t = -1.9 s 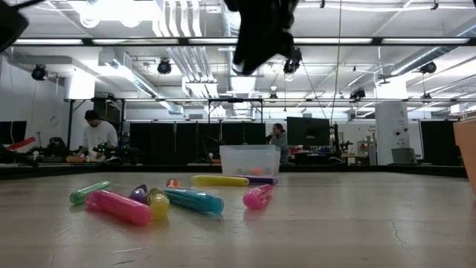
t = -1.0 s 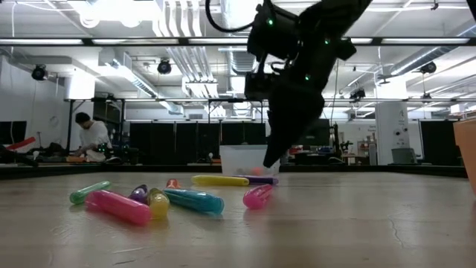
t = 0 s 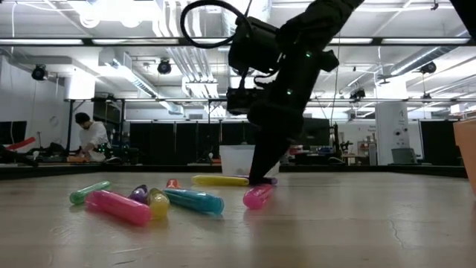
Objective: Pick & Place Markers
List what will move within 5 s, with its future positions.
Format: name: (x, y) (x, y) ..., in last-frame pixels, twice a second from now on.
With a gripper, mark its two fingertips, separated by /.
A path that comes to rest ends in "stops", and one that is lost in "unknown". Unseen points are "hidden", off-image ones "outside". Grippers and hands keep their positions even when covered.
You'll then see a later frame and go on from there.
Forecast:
purple marker: (254, 180) (209, 98) hidden hidden hidden hidden hidden hidden hidden hidden hidden
robot's right gripper: (251, 185)/(252, 184) (214, 107)/(215, 108) (180, 6)/(181, 8) outside outside outside outside outside outside outside outside/(196, 0)

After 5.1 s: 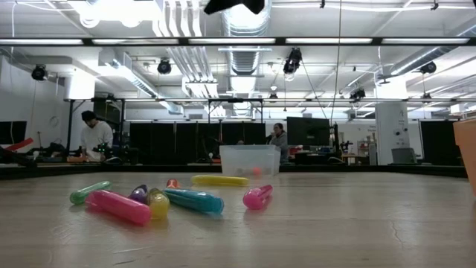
yellow marker: (220, 181) (220, 181) (220, 181) (220, 181) (220, 181) (220, 181) (220, 181) (213, 176) (188, 101) (158, 10) hidden
robot's right gripper: outside/(206, 13) (205, 15)/(212, 26) (206, 18)/(212, 29) (205, 19)/(213, 30) (213, 64)/(219, 74) (224, 142)/(230, 144) (228, 182)/(234, 182) (227, 181)/(228, 181) (196, 121)/(197, 122) (171, 15)/(172, 18) outside

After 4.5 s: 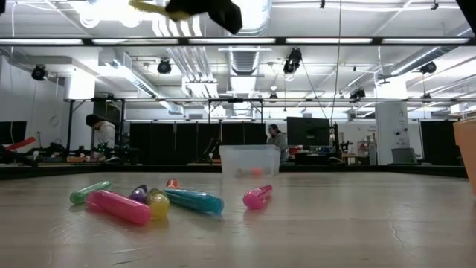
robot's right gripper: (171, 15)/(172, 18) outside outside outside outside outside outside outside (219, 5)/(225, 30) (254, 50)/(252, 66) (281, 87)/(273, 97)

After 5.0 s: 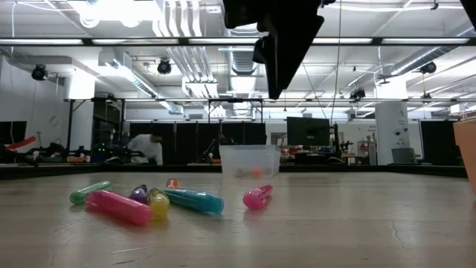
pink marker: (257, 197) (257, 197) (257, 197) (258, 197) (258, 197) (259, 197) (234, 141) (203, 72) (178, 16) hidden hidden
robot's right gripper: (281, 87)/(273, 97) (276, 89)/(275, 100) (239, 72)/(267, 92) (226, 97)/(266, 115) (237, 150)/(282, 162) (222, 190)/(271, 202) (267, 205)/(283, 205) (266, 170)/(270, 170) outside outside outside

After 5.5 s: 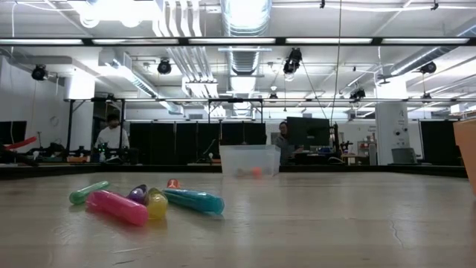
robot's right gripper: outside outside outside outside outside outside outside/(178, 9) (174, 59)/(210, 89) (171, 102)/(210, 129) (184, 145)/(217, 162) (188, 195)/(220, 195)

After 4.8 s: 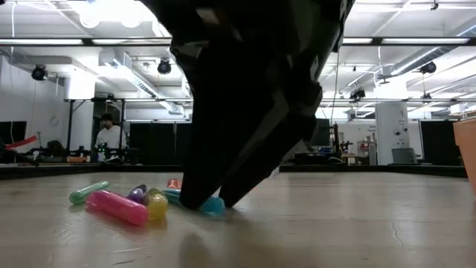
blue marker: (193, 201) (198, 198) (201, 191) hidden hidden hidden hidden hidden hidden hidden hidden
purple marker: (137, 196) (132, 196) (122, 195) stops
robot's left gripper: outside outside outside outside outside outside outside outside (48, 23)/(40, 13) outside outside
robot's right gripper: (188, 199)/(220, 201) (199, 205)/(220, 202) (213, 197)/(216, 196) (203, 37)/(205, 40) outside outside outside outside (277, 64)/(278, 72) (277, 65)/(277, 75) (270, 52)/(271, 64)

